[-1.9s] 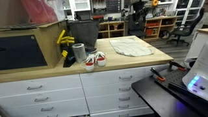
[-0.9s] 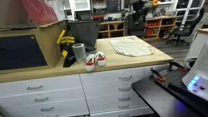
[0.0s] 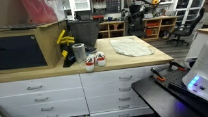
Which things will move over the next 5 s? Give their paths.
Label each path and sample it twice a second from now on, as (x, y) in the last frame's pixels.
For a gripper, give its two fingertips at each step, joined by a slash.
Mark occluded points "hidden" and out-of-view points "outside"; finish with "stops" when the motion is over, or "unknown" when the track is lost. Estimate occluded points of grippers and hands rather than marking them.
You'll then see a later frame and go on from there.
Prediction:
gripper: (141, 25)/(134, 29) (138, 30)/(131, 33) (140, 32)/(133, 35) (139, 34)/(132, 37) (139, 40)/(131, 43) (141, 46)/(133, 48) (145, 49)/(136, 51) (151, 49)/(142, 51) (156, 48)/(147, 50) (159, 49)/(149, 50) (159, 50)/(149, 51)

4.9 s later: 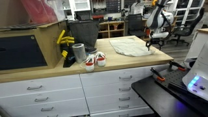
gripper: (159, 50)/(149, 51) (159, 51)/(149, 51) (158, 52)/(150, 53) (153, 53)/(151, 53) (153, 53)/(150, 53) (151, 53)/(151, 53) (151, 53)/(150, 53) (150, 53)/(150, 53) (149, 52)/(149, 52) (148, 51)/(148, 51) (145, 48)/(145, 48)

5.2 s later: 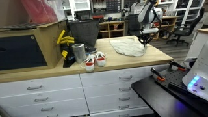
gripper: (145, 47)/(145, 47) (144, 46)/(144, 46) (142, 47)/(142, 47) (140, 45)/(140, 45) (140, 46)/(140, 46) (140, 45)/(140, 45) (140, 45)/(140, 45) (140, 46)/(140, 46) (142, 44)/(141, 44) (146, 42)/(146, 42) (150, 43)/(150, 43)

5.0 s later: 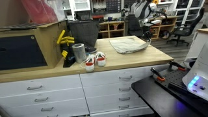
gripper: (150, 43)/(150, 43) (149, 44)/(149, 44) (148, 45)/(148, 45) (146, 47)/(146, 47) (144, 47)/(143, 47) (142, 46)/(141, 46) (141, 46)/(140, 46) (142, 45)/(137, 44) (138, 43)/(131, 41) (135, 44)/(128, 41) (131, 47)/(123, 45)

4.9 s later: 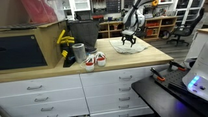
gripper: (131, 47)/(124, 45) (129, 50)/(122, 48) (125, 51)/(118, 49) (124, 53)/(118, 52) (122, 49)/(117, 48) (123, 48)/(117, 48) (125, 50)/(119, 50) (125, 52)/(120, 52) (124, 52)/(120, 52) stops

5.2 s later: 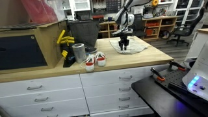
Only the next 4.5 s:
gripper: (125, 50)/(122, 51) (128, 51)/(124, 51) (126, 53)/(126, 53) (126, 52)/(126, 52) (123, 45)/(123, 45) (123, 45)/(123, 45) (126, 45)/(122, 46) (131, 47)/(124, 48) (133, 50)/(127, 52) (133, 51)/(126, 53)

